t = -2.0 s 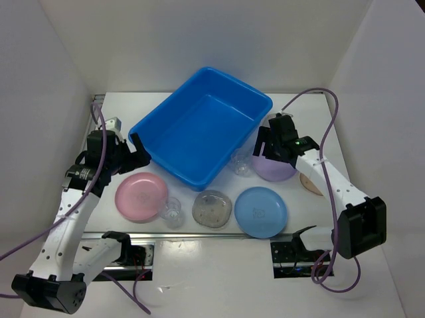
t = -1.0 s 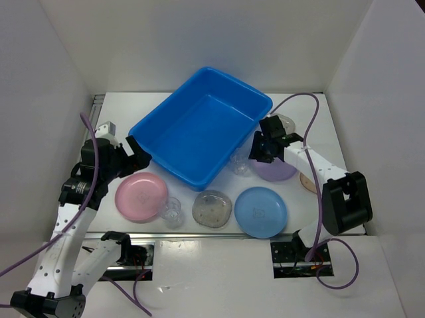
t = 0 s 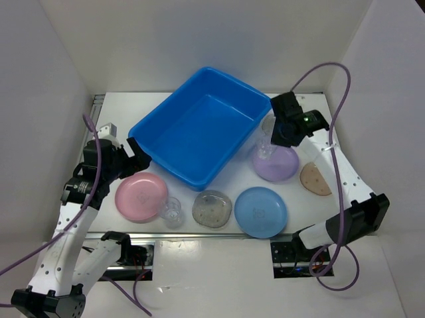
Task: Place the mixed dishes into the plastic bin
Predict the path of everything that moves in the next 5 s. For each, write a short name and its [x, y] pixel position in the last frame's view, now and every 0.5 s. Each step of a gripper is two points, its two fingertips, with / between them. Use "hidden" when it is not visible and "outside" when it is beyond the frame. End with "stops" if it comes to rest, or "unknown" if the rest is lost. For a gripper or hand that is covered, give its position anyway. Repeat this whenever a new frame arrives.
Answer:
clear plastic cup: [265, 145] [243, 92] [231, 111] [233, 116] stops
clear plastic cup: [171, 212] [171, 212] [171, 212] [171, 212] [171, 212] [171, 212] [171, 212] [167, 211] [164, 208] [164, 198] [166, 169]
robot's left gripper: [130, 165]/[150, 157] [130, 165]/[150, 157] [132, 167]/[152, 160] [133, 168]/[153, 161] [132, 168]/[152, 161] [132, 168]/[151, 160] [127, 161]/[146, 151] [125, 163]/[144, 153] [123, 164]/[143, 154] stops
robot's right gripper: [279, 143]/[279, 143] [255, 91]/[255, 91] [242, 109]/[242, 109] [243, 111]/[246, 111] [230, 103]/[243, 104] [182, 190]/[193, 183] [187, 214]/[196, 208] [179, 210]/[187, 206] [173, 207]/[180, 204] [166, 202]/[174, 199] [173, 201]/[173, 201]

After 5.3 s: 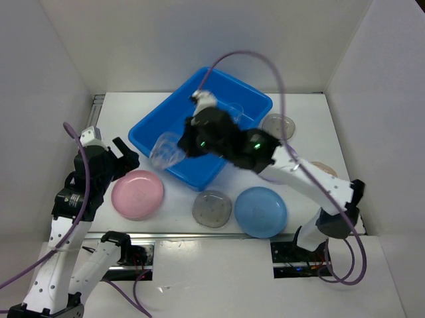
clear plastic cup: [167, 150] [202, 116] [222, 105] [236, 99] [235, 106] [234, 109] stops
robot's left gripper: [115, 164]/[136, 154] [114, 163]/[135, 152] [114, 162]/[135, 150] [115, 161]/[136, 150] [115, 161]/[136, 150] [116, 161]/[133, 152] [115, 169]/[115, 169] [111, 187]/[119, 177] [112, 193]/[121, 184] [124, 201]/[131, 191] [133, 208]/[139, 197]
robot's right gripper: [180, 143]/[180, 143] [248, 101]/[248, 101] [251, 90]/[251, 90] [247, 96]/[247, 96] [244, 103]/[250, 104] [253, 74]/[271, 79] [268, 105]/[286, 109] [269, 112]/[288, 115] [264, 116]/[282, 120] [260, 118]/[278, 121] [259, 118]/[277, 122]

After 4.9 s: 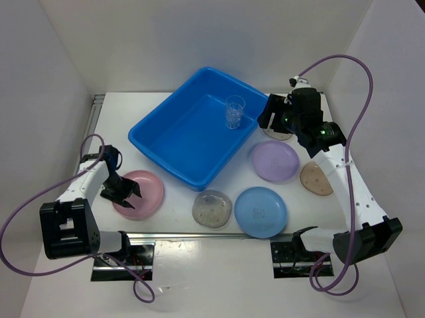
pink plate: [137, 194] [137, 194] [137, 194] [139, 193] [145, 190] [151, 185] [143, 174] [114, 142] [115, 109] [184, 115] [201, 133]
robot's left gripper: [134, 208]/[140, 197] [138, 208]/[142, 198] [140, 214]/[143, 204] [143, 220]/[147, 211] [148, 215]/[151, 209] [148, 210]/[149, 207] [142, 197]/[142, 197] [102, 166]/[102, 166] [125, 126]/[125, 126] [177, 132]/[177, 132] [185, 150]/[187, 149]
robot's right gripper: [259, 118]/[277, 122] [257, 120]/[275, 123] [256, 121]/[274, 123] [256, 120]/[274, 123] [256, 120]/[274, 123] [256, 121]/[273, 123] [253, 120]/[270, 122] stops

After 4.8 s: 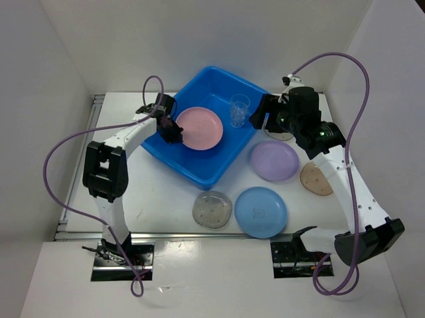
pink plate: [199, 129] [204, 140] stops
light blue plate: [260, 212] [260, 212] [260, 212] [260, 212] [260, 212] [260, 212] [260, 212] [261, 210] [265, 203] [268, 203] [274, 205]
robot's left gripper: [182, 141]/[182, 141] [183, 147]/[191, 142] [179, 114]/[198, 105] [164, 135]/[183, 126] [166, 141]/[184, 132] [166, 142]/[184, 133] [165, 141]/[183, 133] [162, 141]/[181, 132] [158, 139]/[177, 130] stops
robot's right gripper: [250, 118]/[268, 120] [252, 118]/[270, 120] [253, 139]/[271, 142] [258, 187]/[272, 190] [248, 192]/[261, 196] [232, 188]/[245, 191] [233, 197]/[244, 200] [234, 199]/[240, 201] [240, 198]/[241, 198] [247, 195]/[247, 195] [254, 194]/[254, 194]

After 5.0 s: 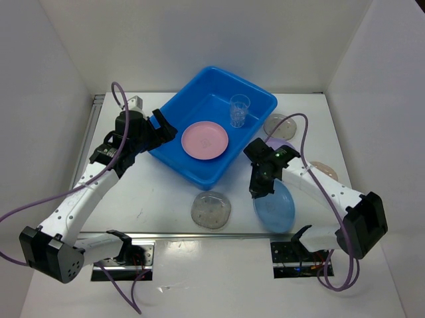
light blue plate: [274, 205] [263, 172] [250, 137] [224, 113] [210, 128] [207, 137] [207, 140] stops
robot's left gripper: [157, 139]/[176, 130] [157, 139]/[177, 131] [152, 133]/[172, 124] [148, 138]/[168, 129] [142, 146]/[163, 137] [141, 148]/[162, 139] [139, 147]/[160, 138] [138, 145]/[160, 137] [140, 144]/[162, 137] [138, 145]/[160, 138] [137, 147]/[159, 140]
robot's right gripper: [254, 197]/[254, 197] [257, 177]/[257, 177] [234, 127]/[234, 127] [200, 115]/[200, 115] [187, 136]/[187, 136] [188, 142]/[188, 142] [179, 141]/[191, 136] [241, 89]/[255, 93] [302, 130]/[314, 136] [299, 145]/[309, 149] [292, 154]/[301, 158]

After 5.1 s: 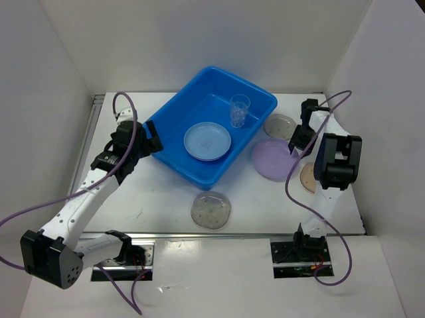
purple plate: [276, 159] [272, 158] [270, 153] [265, 153] [274, 139] [276, 122] [243, 125] [210, 127] [207, 140] stops
robot's left gripper: [137, 147]/[159, 140] [136, 149]/[158, 142] [133, 149]/[156, 142] [134, 148]/[157, 141] [138, 146]/[160, 140] [138, 146]/[160, 140] [134, 148]/[156, 142] [133, 152]/[156, 146] [133, 152]/[155, 146] [134, 153]/[156, 147] [138, 155]/[159, 149]
robot's right gripper: [292, 154]/[301, 158] [291, 159]/[297, 160] [290, 162]/[292, 162] [287, 156]/[287, 156] [303, 150]/[303, 150] [299, 109]/[299, 109] [230, 129]/[230, 129] [228, 127]/[228, 127] [225, 134]/[234, 134] [223, 123]/[237, 122] [238, 174]/[250, 175]

